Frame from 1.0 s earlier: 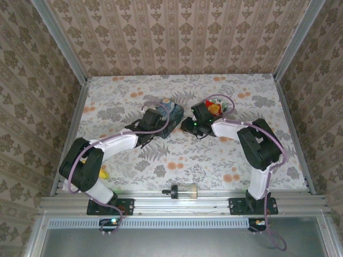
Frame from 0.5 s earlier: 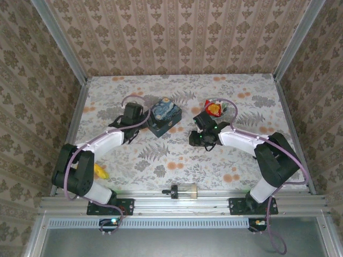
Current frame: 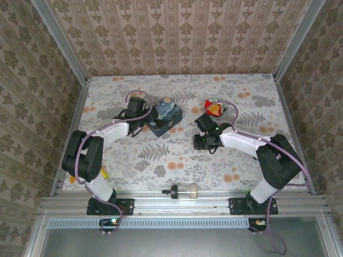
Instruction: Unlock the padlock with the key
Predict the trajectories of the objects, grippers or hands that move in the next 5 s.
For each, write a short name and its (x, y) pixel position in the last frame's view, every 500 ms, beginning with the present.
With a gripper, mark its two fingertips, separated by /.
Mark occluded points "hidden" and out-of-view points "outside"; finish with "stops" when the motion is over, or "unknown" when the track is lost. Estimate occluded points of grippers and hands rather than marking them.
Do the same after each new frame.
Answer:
blue Starry Night tin box: (165, 117) (169, 116) stops
robot's left gripper: (143, 118)/(154, 113) (152, 104)/(160, 100) (152, 105)/(163, 99) (136, 110)/(150, 102) (117, 113)/(134, 105) (97, 127)/(117, 121) (97, 132)/(116, 127) (95, 128)/(114, 124) (105, 126)/(123, 126) (108, 119)/(126, 121) (109, 119)/(126, 121)
robot's right gripper: (197, 145)/(202, 145) (198, 147)/(203, 147) (201, 146)/(206, 146) (201, 141)/(207, 141) (202, 136)/(212, 135) (218, 126)/(239, 126) (234, 125)/(256, 128) (237, 118)/(258, 122) (242, 119)/(262, 124) (238, 122)/(257, 125) (231, 115)/(249, 116)

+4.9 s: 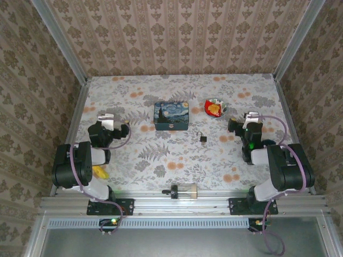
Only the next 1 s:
robot's right gripper: (234, 119)/(253, 121) (227, 117)/(244, 116) (226, 118)/(244, 116)

